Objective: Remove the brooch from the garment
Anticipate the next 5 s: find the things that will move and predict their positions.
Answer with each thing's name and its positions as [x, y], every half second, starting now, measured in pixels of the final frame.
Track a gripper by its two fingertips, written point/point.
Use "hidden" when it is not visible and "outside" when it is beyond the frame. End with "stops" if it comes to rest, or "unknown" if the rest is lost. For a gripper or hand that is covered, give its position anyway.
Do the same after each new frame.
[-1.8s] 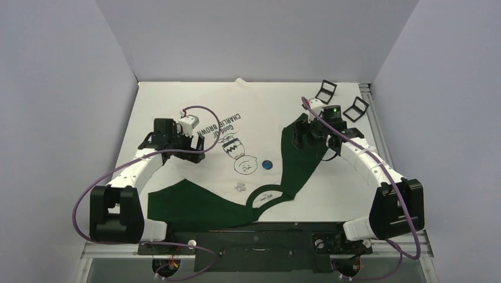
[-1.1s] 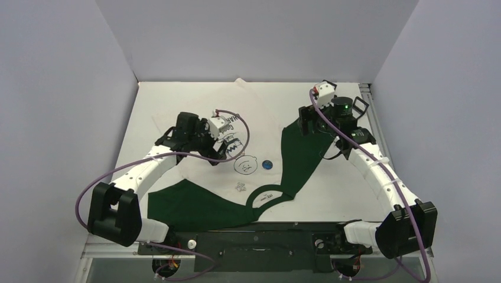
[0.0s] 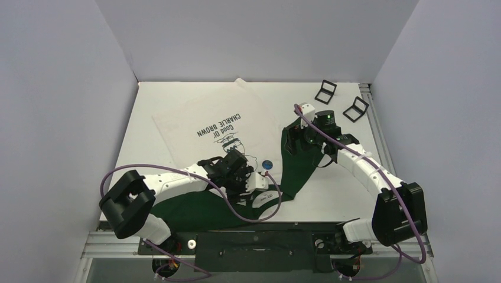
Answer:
robot's left gripper: [242, 186]/[242, 200] [241, 179]/[242, 188] [239, 180]/[240, 190] [239, 180]/[239, 190] [240, 178]/[241, 186] [239, 179]/[240, 183] [239, 181]/[239, 182] [240, 180]/[240, 182] [223, 158]/[229, 172] [180, 142]/[195, 144] [181, 142]/[195, 142]
robot's right gripper: [285, 147]/[300, 140] [284, 148]/[299, 141] [283, 149]/[298, 142] [283, 150]/[297, 143] [283, 150]/[297, 143] [283, 150]/[297, 144] [282, 151]/[296, 144] [275, 157]/[286, 151] [263, 161]/[270, 155] [240, 182]/[245, 174] [233, 188]/[237, 181]

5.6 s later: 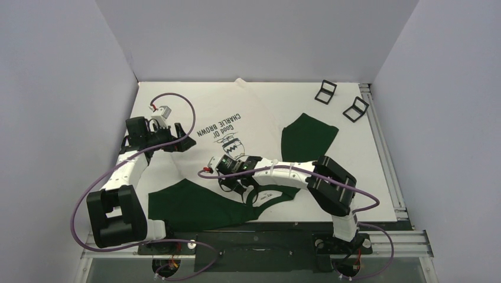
robot's left gripper: [182, 141]/[195, 142] [182, 140]/[195, 141] [182, 140]/[195, 141] [182, 140]/[196, 141] [182, 140]/[196, 141] [183, 140]/[196, 141] [183, 140]/[196, 141] [183, 140]/[196, 141] [189, 141]/[200, 143] [212, 159]/[219, 163] [228, 164]/[232, 168]
robot's right gripper: [238, 189]/[240, 186] [240, 185]/[241, 184] [242, 182]/[242, 182] [243, 181]/[244, 180] [243, 182]/[245, 180] [243, 185]/[246, 179] [244, 182]/[245, 179] [244, 178]/[244, 178] stops

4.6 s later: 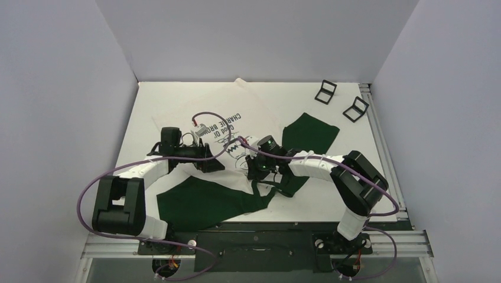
robot's left gripper: [219, 162]/[225, 167] [229, 169]/[234, 171] [236, 173]/[240, 174] [238, 175]/[241, 176] [239, 176]/[242, 177] [240, 177]/[243, 178] [241, 177]/[243, 178] [242, 178]/[243, 178] [241, 178]/[243, 178] stops

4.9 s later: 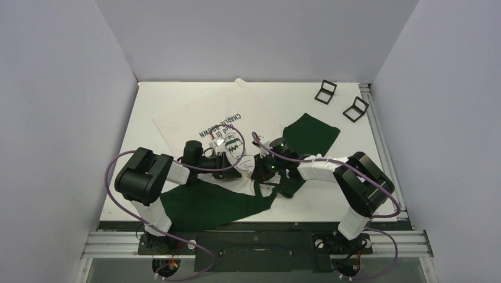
small silver brooch: [250, 177] [253, 174] [258, 167] [249, 154] [243, 147] [241, 147] [241, 148] [241, 151] [242, 153] stops
robot's left gripper: [239, 175]/[241, 175] [238, 176]/[241, 176] [238, 176]/[241, 176] [232, 161]/[240, 163] [238, 155]/[244, 158] stops
robot's right gripper: [251, 178]/[251, 178] [255, 175]/[255, 175] [260, 168]/[260, 168] [254, 154]/[254, 154] [245, 146]/[245, 146] [244, 148]/[244, 148] [244, 150]/[244, 150] [244, 154]/[244, 154] [244, 157]/[244, 157] stops

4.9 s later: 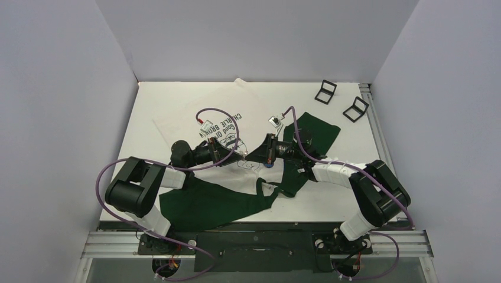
robot's right gripper: [244, 158]/[244, 158] [244, 162]/[244, 162] [242, 162]/[242, 162] [242, 162]/[242, 162] [242, 162]/[242, 162] [243, 163]/[244, 163] [242, 169]/[245, 169] [242, 169]/[244, 168] [241, 167]/[243, 167] stops

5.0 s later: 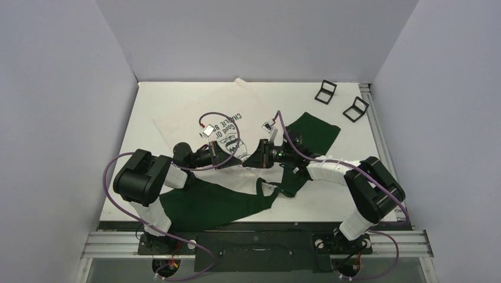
small silver brooch: [243, 163] [243, 162] [244, 161] [245, 161] [255, 151] hidden hidden hidden hidden hidden hidden
robot's left gripper: [242, 161]/[242, 161] [242, 162]/[242, 162] [242, 161]/[242, 161] [242, 161]/[242, 161] [236, 157]/[238, 157] [216, 130]/[225, 133] [209, 129]/[221, 133] [212, 131]/[221, 134] [212, 131]/[220, 133] [211, 130]/[219, 132] [210, 129]/[217, 130]
robot's right gripper: [243, 164]/[243, 164] [245, 165]/[246, 165] [246, 164]/[246, 164] [246, 163]/[246, 163] [253, 160]/[253, 160] [294, 116]/[294, 116] [323, 101]/[323, 101] [326, 92]/[326, 92] stops

